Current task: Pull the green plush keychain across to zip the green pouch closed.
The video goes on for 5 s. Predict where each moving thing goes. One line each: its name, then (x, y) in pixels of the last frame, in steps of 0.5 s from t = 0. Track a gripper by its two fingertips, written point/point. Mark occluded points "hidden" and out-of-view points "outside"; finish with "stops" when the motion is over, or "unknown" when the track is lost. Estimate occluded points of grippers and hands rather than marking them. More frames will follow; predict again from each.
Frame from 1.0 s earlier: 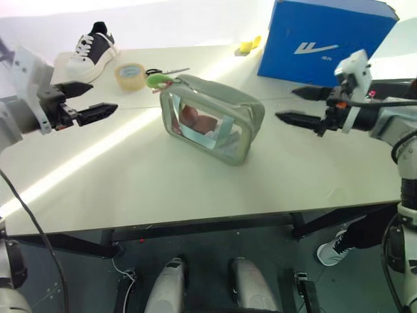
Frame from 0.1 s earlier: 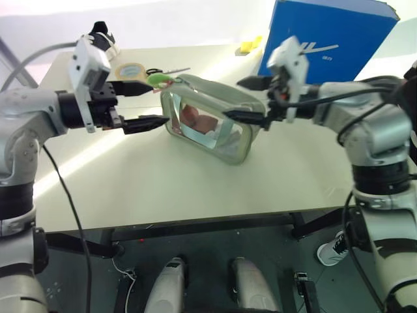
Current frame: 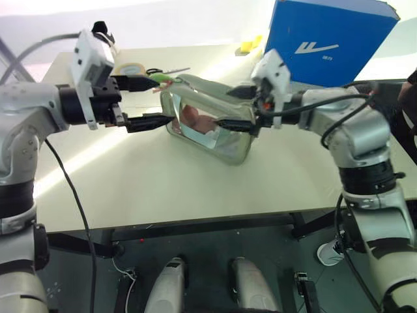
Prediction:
green pouch with clear window: (211, 119) (201, 128) (195, 135) (196, 134) (198, 134) (202, 132) (202, 133) (201, 134) (201, 134) (198, 134) (193, 135)
green plush keychain: (159, 81) (144, 104) (134, 113) (136, 111) (138, 112) (142, 106) (149, 101) (181, 101) (180, 105) (178, 105) (171, 103)
left gripper: (160, 83)/(176, 117) (122, 88)/(141, 116) (97, 89)/(120, 115) (121, 104)/(140, 130) (122, 100)/(140, 125) (132, 106)/(147, 126) (149, 106)/(150, 109) (179, 102)/(181, 108) (145, 110)/(156, 134) (158, 123)/(160, 126) (153, 126)/(155, 129)
right gripper: (225, 93)/(212, 122) (219, 114)/(210, 130) (217, 126)/(212, 135) (218, 119)/(214, 140) (240, 125)/(237, 134) (244, 115)/(241, 121) (243, 116)/(241, 123) (242, 116)/(239, 123) (242, 115)/(239, 123) (240, 117)/(237, 123) (207, 107)/(203, 116)

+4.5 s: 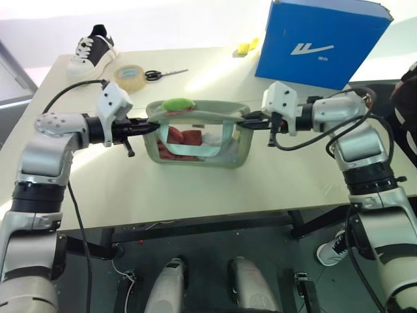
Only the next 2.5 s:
green pouch with clear window: (198, 134) (193, 135) (187, 136) (188, 134) (191, 130) (189, 130)
green plush keychain: (178, 105) (171, 103) (164, 102) (208, 74) (266, 92) hidden
left gripper: (158, 123)/(160, 126) (153, 126)/(155, 129) (147, 129)/(149, 132) (147, 130)/(149, 133) (151, 129)/(153, 131) (150, 128)/(152, 130)
right gripper: (240, 117)/(237, 123) (207, 107)/(203, 116) (173, 98)/(170, 110) (209, 67)/(208, 74) (254, 107)/(253, 113) (236, 134)/(235, 140)

